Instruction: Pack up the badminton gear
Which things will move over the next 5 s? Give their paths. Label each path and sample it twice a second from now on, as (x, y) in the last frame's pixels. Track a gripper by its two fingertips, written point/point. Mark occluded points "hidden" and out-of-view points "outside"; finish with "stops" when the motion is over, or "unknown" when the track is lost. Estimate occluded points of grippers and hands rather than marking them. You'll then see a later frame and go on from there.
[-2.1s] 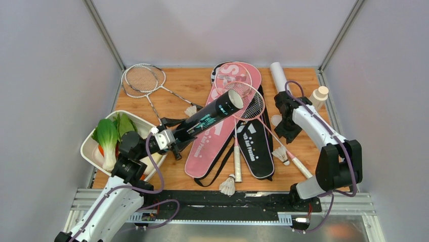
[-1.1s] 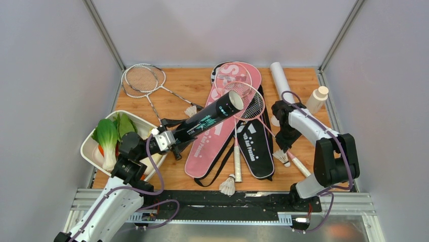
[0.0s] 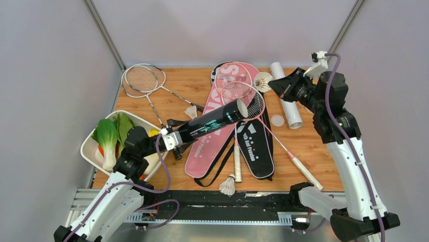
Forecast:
black shuttlecock tube: (204, 124) (198, 122) (197, 123) (195, 123) (195, 126) (197, 125) (198, 124) (198, 124) (196, 115) (187, 98) (176, 86)
white feather shuttlecock: (263, 82) (261, 110) (258, 113) (255, 116) (250, 120) hidden hidden hidden hidden hidden hidden
robot's left gripper: (192, 123)/(198, 139) (188, 117)/(194, 134) (187, 116)/(193, 133) (187, 117)/(193, 134) (189, 118)/(194, 135) (191, 117)/(195, 135) (192, 118)/(196, 135) (191, 118)/(195, 135) (184, 116)/(191, 132) (168, 104)/(180, 116) (157, 98)/(172, 109)
robot's right gripper: (270, 82)/(270, 82) (271, 105)/(271, 105) (268, 110)/(268, 110) (266, 110)/(266, 110) (256, 113)/(256, 113) (251, 115)/(252, 113) (233, 120)/(236, 118) (237, 111)/(246, 107) (259, 92)/(276, 87) (239, 143)/(252, 137) (220, 189)/(233, 176)

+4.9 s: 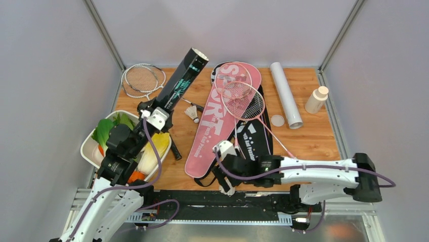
black shuttlecock tube: (177, 86) (174, 86) (174, 87) (182, 108) (190, 128) (188, 138) (185, 144) (186, 145) (189, 141) (189, 136) (190, 134)
white feather shuttlecock: (229, 185) hidden hidden hidden (263, 105) (256, 121) (257, 145) (246, 150) (244, 142) (240, 133) (241, 131)
robot's left gripper: (158, 98)/(174, 109) (155, 98)/(171, 109) (156, 99)/(172, 110) (168, 105)/(180, 119) (181, 121)/(187, 139) (181, 130)/(184, 148) (177, 134)/(180, 151) (179, 135)/(182, 152) (183, 131)/(186, 148) (183, 128)/(186, 145) (184, 127)/(187, 144)
robot's right gripper: (220, 183)/(233, 171) (230, 190)/(239, 178) (234, 182)/(236, 180) (227, 162)/(227, 162) (268, 105)/(268, 105) (263, 117)/(263, 117) (261, 142)/(261, 142) (249, 148)/(249, 147) (240, 144)/(242, 137) (233, 135)/(236, 128) (235, 137)/(238, 126)

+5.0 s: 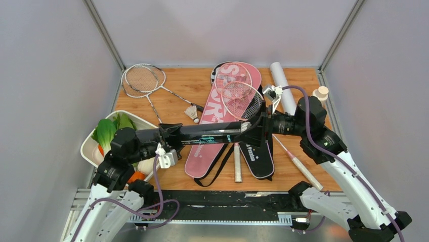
black shuttlecock tube: (190, 134) (189, 136) (188, 138) (187, 134) (187, 131) (188, 131) (189, 130) (188, 120) (162, 97) (158, 100) (159, 104)
white feather shuttlecock: (241, 131) (243, 134) (245, 139) (244, 133) (242, 129) (237, 130) hidden hidden hidden hidden hidden
robot's left gripper: (184, 126)/(187, 143) (182, 127)/(185, 144) (182, 128)/(186, 145) (181, 124)/(185, 141) (181, 121)/(185, 138) (182, 122)/(187, 139) (183, 121)/(187, 138) (178, 113)/(184, 130) (143, 104)/(160, 115) (144, 108)/(161, 120) (145, 111)/(162, 123)
robot's right gripper: (235, 137)/(238, 126) (238, 133)/(244, 120) (249, 119)/(260, 107) (255, 121)/(266, 112) (245, 129)/(253, 120) (231, 129)/(237, 121) (226, 129)/(233, 121) (242, 106)/(254, 101) (218, 97)/(231, 94) (184, 112)/(193, 106) (182, 116)/(191, 109)

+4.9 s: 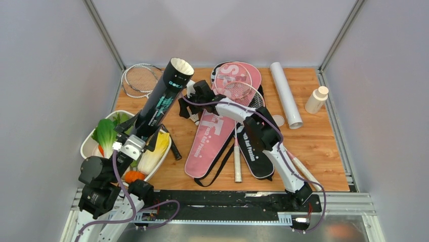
black shuttlecock tube: (159, 104) (162, 104) (165, 104) (170, 103) (181, 110) (192, 116) (197, 114) (198, 114) (199, 114) (199, 118) (198, 125)
white feather shuttlecock: (194, 117) (195, 119) (195, 120) (196, 111) (224, 72) (241, 63) (240, 83) (238, 86) (236, 89) (234, 97) (236, 108)
robot's left gripper: (145, 110)/(162, 122) (147, 111)/(163, 123) (148, 112)/(165, 124) (154, 109)/(169, 121) (162, 111)/(176, 124) (179, 116)/(189, 131) (184, 114)/(193, 129) (184, 115)/(192, 130) (185, 115)/(193, 130) (187, 116)/(195, 131) (186, 120)/(193, 136)
robot's right gripper: (181, 114)/(190, 107) (188, 112)/(192, 109) (193, 116)/(195, 113) (193, 104)/(193, 104) (226, 67)/(226, 67) (257, 56)/(257, 56) (246, 79)/(246, 79) (257, 76)/(257, 76) (243, 88)/(243, 88) (228, 99)/(228, 99) (232, 112)/(234, 108)

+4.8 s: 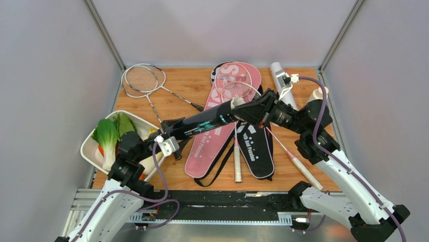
black shuttlecock tube: (198, 124) (196, 126) (194, 127) (195, 127) (195, 126) (195, 124) (193, 122) (192, 125) (191, 130) (194, 127) (197, 122)
white feather shuttlecock: (236, 107) (237, 111) (239, 114) hidden hidden hidden (228, 113) (219, 119) (217, 124) (219, 118) (221, 110)
robot's right gripper: (231, 109)/(232, 108) (238, 105)/(241, 100) (248, 103)/(257, 95) (234, 113)/(241, 107) (221, 121)/(228, 114) (225, 112)/(237, 106) (249, 92)/(262, 90) (268, 113)/(273, 114) (273, 119)/(277, 120) (270, 118)/(274, 118) (273, 115)/(273, 115)

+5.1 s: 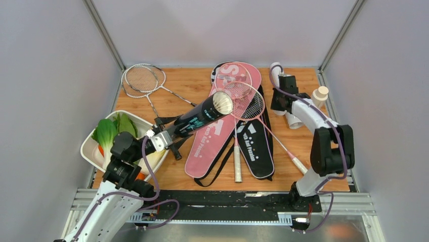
black shuttlecock tube: (197, 119) (202, 121) (204, 124) (204, 124) (204, 125) (203, 126) (200, 130) (198, 134) (196, 135) (196, 136) (196, 129)
white feather shuttlecock: (221, 104) (228, 105) (232, 110) hidden hidden hidden hidden hidden hidden hidden hidden
translucent round tube lid: (280, 111) (269, 90) (257, 97) (244, 109) (241, 113) (242, 116) (243, 124) (242, 133) (240, 136) (236, 138) (234, 134)
robot's left gripper: (185, 116)/(193, 133) (186, 123)/(193, 138) (188, 122)/(194, 137) (192, 121)/(196, 137) (192, 121)/(196, 138) (191, 122)/(196, 138) (192, 123)/(196, 140) (193, 126)/(195, 143) (192, 128)/(194, 144) (193, 127)/(194, 144) (193, 118)/(197, 135)
robot's right gripper: (274, 107)/(274, 107) (265, 85)/(265, 85) (257, 103)/(257, 103) (245, 112)/(245, 112) (239, 114)/(239, 114) (239, 118)/(239, 118) (239, 128)/(239, 128) (236, 137)/(236, 136) (236, 139)/(234, 137) (231, 141)/(229, 139) (232, 143)/(228, 140)

